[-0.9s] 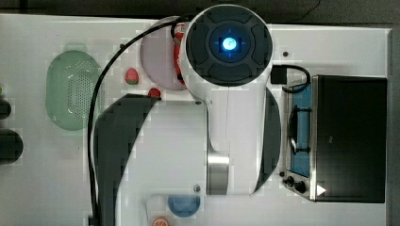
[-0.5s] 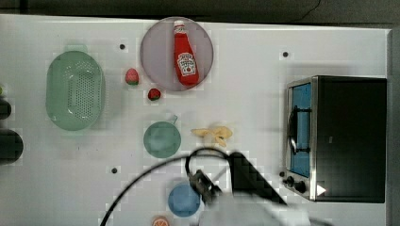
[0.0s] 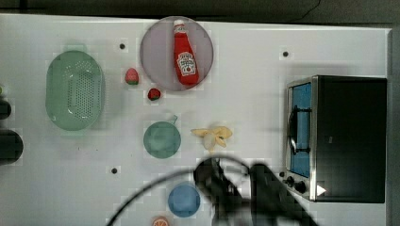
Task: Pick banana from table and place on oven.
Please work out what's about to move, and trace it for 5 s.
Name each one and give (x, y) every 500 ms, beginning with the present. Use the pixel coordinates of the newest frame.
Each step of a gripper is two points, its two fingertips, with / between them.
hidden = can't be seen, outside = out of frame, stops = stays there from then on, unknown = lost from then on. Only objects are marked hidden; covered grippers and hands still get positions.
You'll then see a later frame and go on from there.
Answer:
peeled yellow toy banana: (213, 135) hidden (213, 135) (213, 135) hidden (210, 124) (219, 121) (253, 119) (310, 145) hidden hidden
gripper: (248, 208)/(215, 168) (221, 154)/(199, 129) (221, 148)/(203, 127) (223, 145)/(208, 125) (214, 144)/(205, 134) (211, 132)/(204, 123) (221, 128)/(213, 118) (256, 134)/(248, 120) (318, 155)/(310, 143) (355, 146)/(345, 136) (360, 140)/(345, 127)

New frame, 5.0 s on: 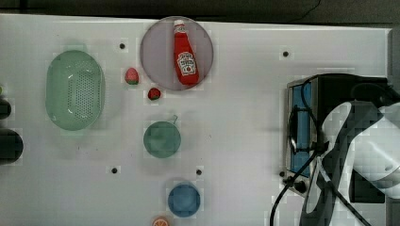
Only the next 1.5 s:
gripper: (358, 140)/(343, 127) (362, 146)/(335, 124) (368, 158)/(332, 133) (311, 163)/(267, 129)

